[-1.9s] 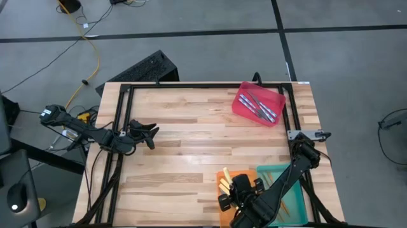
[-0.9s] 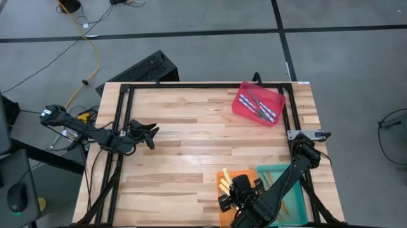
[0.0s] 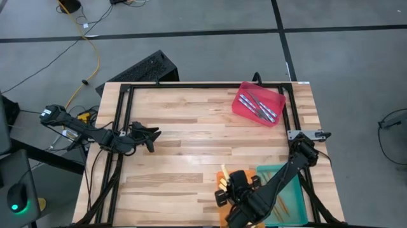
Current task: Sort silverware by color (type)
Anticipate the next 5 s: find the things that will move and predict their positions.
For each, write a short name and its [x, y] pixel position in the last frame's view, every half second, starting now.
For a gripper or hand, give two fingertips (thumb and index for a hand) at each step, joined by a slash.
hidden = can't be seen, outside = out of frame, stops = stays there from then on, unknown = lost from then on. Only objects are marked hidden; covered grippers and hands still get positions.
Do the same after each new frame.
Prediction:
yellow-handled knife: [233, 189] [231, 187] [230, 187] [229, 187] [228, 186] [231, 192] [234, 198] [236, 201] [236, 200] stops
robot's right gripper: [228, 182]/[231, 181] [227, 180]/[229, 180] [226, 179]/[229, 179] [226, 179]/[228, 178] [222, 179]/[225, 178] [225, 191]/[227, 190] [229, 198]/[231, 197] [230, 199]/[233, 198] [229, 197]/[231, 196] [230, 193]/[232, 192] [231, 190]/[233, 189]

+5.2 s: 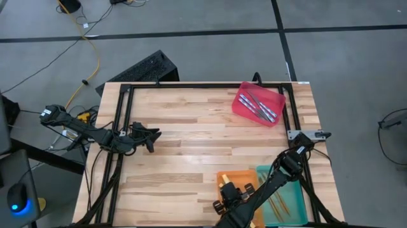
robot's left gripper: [159, 130]/[162, 132] [159, 129]/[161, 132] [159, 129]/[161, 132] [159, 129]/[161, 132] [159, 129]/[161, 132] [159, 129]/[161, 131] [161, 130]/[163, 133] [164, 136]/[165, 137] [162, 131]/[161, 135] [150, 125]/[149, 129] [154, 117]/[154, 120]
robot's right gripper: [231, 190]/[233, 189] [232, 190]/[234, 189] [230, 190]/[233, 189] [229, 190]/[233, 188] [229, 189]/[233, 187] [229, 191]/[237, 187] [224, 183]/[232, 177] [215, 177]/[221, 168] [211, 149]/[215, 138] [233, 141]/[236, 132] [246, 139]/[246, 131]

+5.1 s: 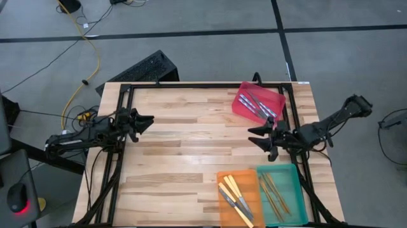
human hand: outside outside outside outside outside outside outside outside outside [2, 198]/[8, 189] [8, 193]/[21, 186]
robot's left gripper: [154, 117]/[154, 120] [157, 121]/[158, 124] [159, 122]/[159, 125] stops

